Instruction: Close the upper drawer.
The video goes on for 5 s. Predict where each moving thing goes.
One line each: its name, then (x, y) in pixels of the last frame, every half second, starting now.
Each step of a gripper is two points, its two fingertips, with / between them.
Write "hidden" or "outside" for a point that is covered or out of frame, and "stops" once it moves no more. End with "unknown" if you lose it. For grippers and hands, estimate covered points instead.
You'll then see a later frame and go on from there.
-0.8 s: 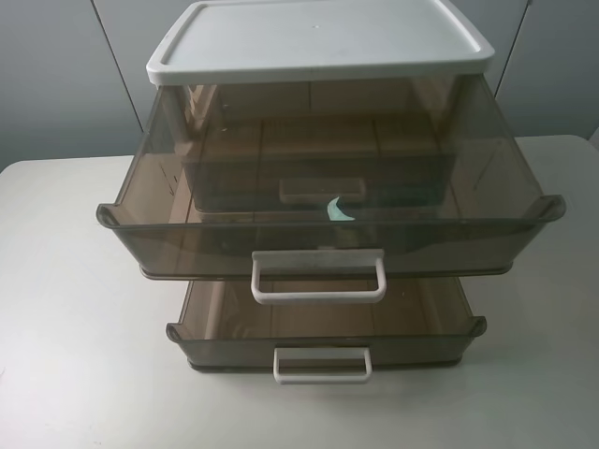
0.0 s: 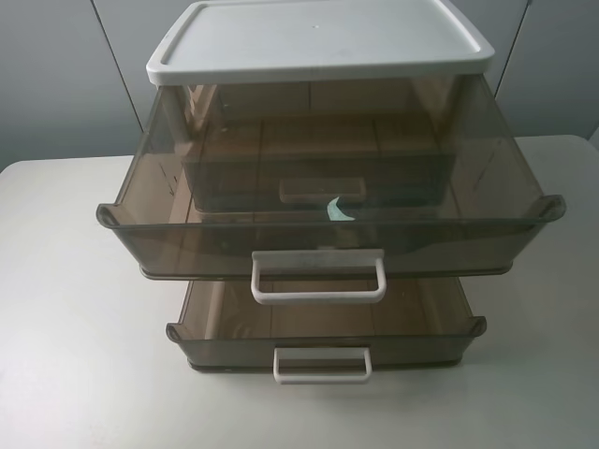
translucent brown drawer with white handle: (328, 192) (328, 192) (328, 192) (328, 192) (328, 192) (327, 186) (325, 174) (324, 162) (322, 149) (321, 137) (320, 125)
black robot gripper: outside outside outside outside outside (229, 331)/(292, 210) (256, 304)/(305, 220) (282, 278)/(318, 230) (293, 265)/(322, 232) (295, 259)/(319, 229) (297, 253)/(317, 226)

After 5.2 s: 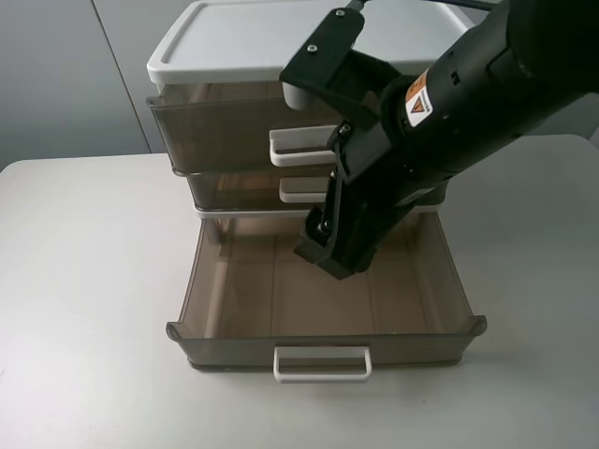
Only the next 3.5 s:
black robot gripper: (298, 251)/(316, 224) (288, 220)/(301, 192) outside outside outside outside outside outside

